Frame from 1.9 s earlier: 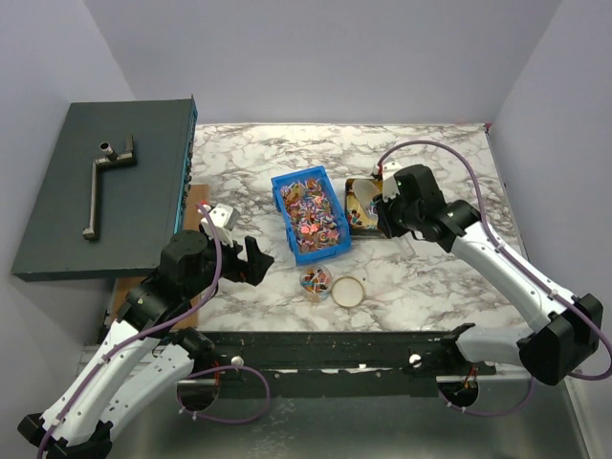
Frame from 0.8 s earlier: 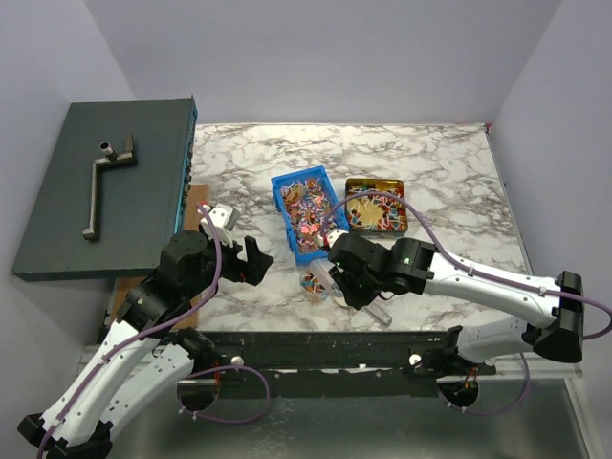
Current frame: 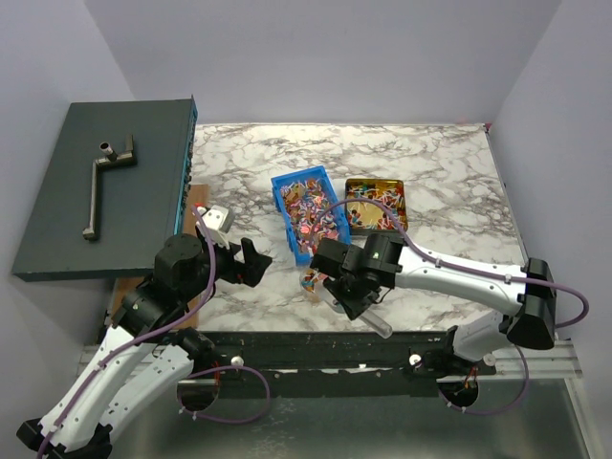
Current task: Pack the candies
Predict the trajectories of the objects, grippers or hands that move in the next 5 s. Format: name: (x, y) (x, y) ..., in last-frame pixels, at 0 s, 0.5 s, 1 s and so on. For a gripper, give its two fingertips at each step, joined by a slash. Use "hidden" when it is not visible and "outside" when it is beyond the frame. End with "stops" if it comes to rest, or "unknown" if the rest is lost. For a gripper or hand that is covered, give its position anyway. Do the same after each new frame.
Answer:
clear plastic scoop: (345, 301) (341, 301) (341, 301) (347, 297) (361, 280) (385, 256) (408, 232) (431, 226) (438, 228) stops
robot's right gripper: (353, 315)/(358, 310) (348, 319)/(354, 313) (349, 315)/(355, 310) (352, 313)/(359, 310) (363, 293)/(370, 290) (382, 268)/(390, 267) (403, 242)/(410, 243) (425, 233)/(432, 235) (432, 232)/(439, 235) (433, 239)/(440, 243) (429, 240)/(441, 245)

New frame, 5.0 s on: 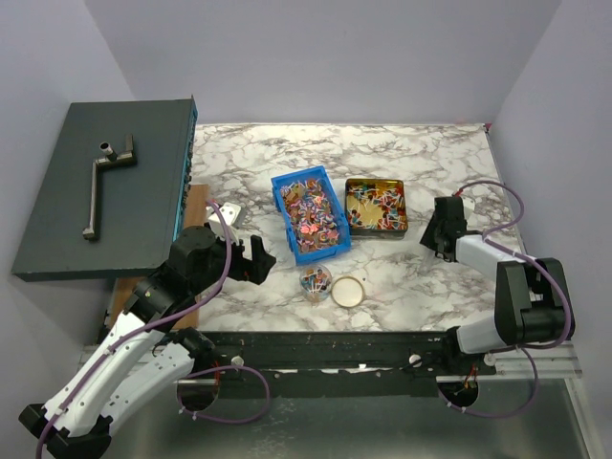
robot's right gripper: (429, 240)/(441, 245) (428, 229)/(445, 237) (427, 216)/(445, 224) (414, 223)/(432, 229) (393, 241)/(411, 246) (374, 259)/(393, 262) (362, 282)/(376, 281) (361, 283)/(368, 283) (359, 285)/(360, 285) (359, 287)/(359, 287) (364, 284)/(364, 284)

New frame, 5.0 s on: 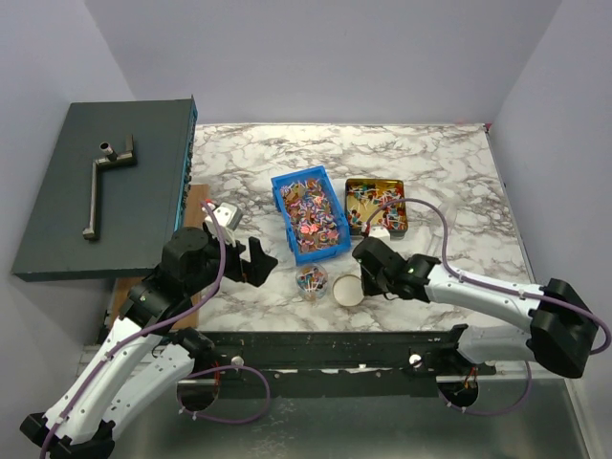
gold jar lid: (349, 291) (340, 310) (331, 328) (321, 338) (318, 337) (316, 334) (315, 330) (316, 331) (320, 322) (323, 304) (320, 285)
robot's left gripper: (247, 247)/(277, 260) (278, 265)/(296, 290) (289, 297)/(293, 336) (299, 321)/(295, 362) (303, 313)/(303, 346) (305, 320)/(305, 342) (306, 328)/(306, 334) (307, 330)/(307, 335) (312, 328)/(312, 333) (318, 305)/(320, 309) (314, 284)/(316, 287)
robot's right gripper: (364, 284)/(364, 284) (356, 295)/(356, 295) (341, 321)/(341, 321) (328, 332)/(328, 332) (317, 329)/(317, 329) (313, 328)/(313, 328) (313, 328)/(313, 328) (312, 325)/(313, 324) (322, 292)/(325, 290) (344, 269)/(350, 266) (341, 268)/(350, 261)

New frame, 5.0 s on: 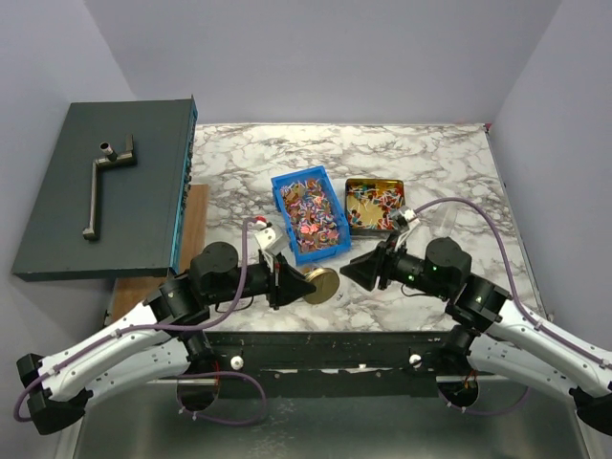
gold jar lid: (320, 285) (317, 285) (315, 288) (314, 289) (314, 286) (318, 275) (318, 286) (313, 282) (310, 278) stops
robot's left gripper: (314, 284)/(315, 287) (308, 282)/(309, 284) (305, 285)/(305, 287) (304, 286)/(304, 287) (300, 279)/(303, 287) (288, 271)/(304, 279) (279, 269)/(301, 274) (280, 271)/(302, 277) (283, 270)/(301, 275) (288, 274)/(301, 277) (291, 277)/(303, 280)
robot's right gripper: (341, 268)/(350, 261) (339, 278)/(342, 268) (336, 286)/(335, 278) (330, 288)/(330, 286) (331, 284)/(331, 283) (334, 274)/(335, 274) (331, 286)/(332, 286) (324, 282)/(324, 282) (322, 279)/(322, 279) stops

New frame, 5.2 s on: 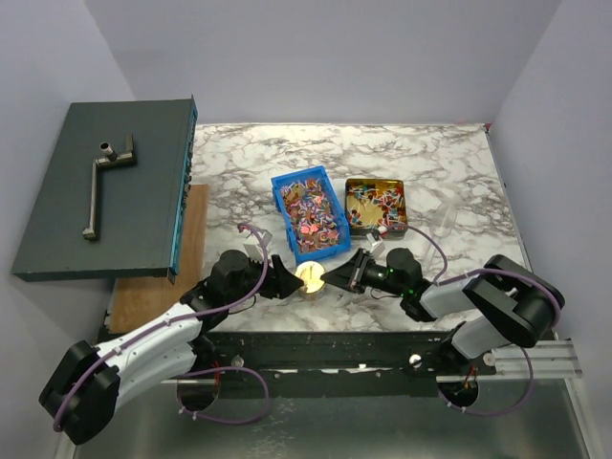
robot's right gripper: (322, 277)/(323, 278) (323, 277)/(324, 278) (324, 278)/(325, 279) (326, 278)/(328, 279) (332, 279)/(334, 280) (326, 265)/(329, 266) (320, 268)/(324, 269) (314, 270)/(318, 270) (305, 275)/(309, 275) (305, 275)/(309, 274) (317, 278)/(321, 278)

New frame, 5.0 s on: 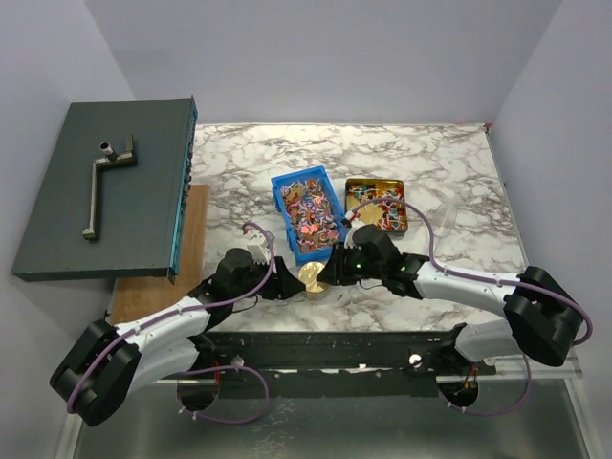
gold jar lid: (315, 276) (317, 274) (317, 274) (317, 274) (317, 274) (317, 274) (317, 274) (317, 274) (320, 277) (329, 283) (338, 289)
clear candy jar: (315, 281) (317, 279) (317, 279) (317, 279) (317, 279) (317, 279) (317, 279) (317, 279) (320, 282) (328, 288) (337, 294)
robot's left gripper: (293, 283)/(305, 285) (300, 280)/(306, 281) (292, 285)/(306, 286) (291, 287)/(311, 295) (291, 286)/(316, 298) (290, 286)/(315, 301) (294, 285)/(320, 301) (302, 279)/(328, 295) (307, 276)/(332, 293) (317, 280)/(338, 299) (327, 289)/(343, 310)
robot's right gripper: (317, 278)/(321, 278) (316, 277)/(319, 277) (317, 276)/(322, 276) (322, 273)/(331, 271) (328, 270)/(340, 267) (329, 270)/(341, 267) (330, 272)/(342, 269) (330, 273)/(344, 269) (332, 276)/(346, 271) (336, 278)/(351, 273) (344, 283)/(356, 280)

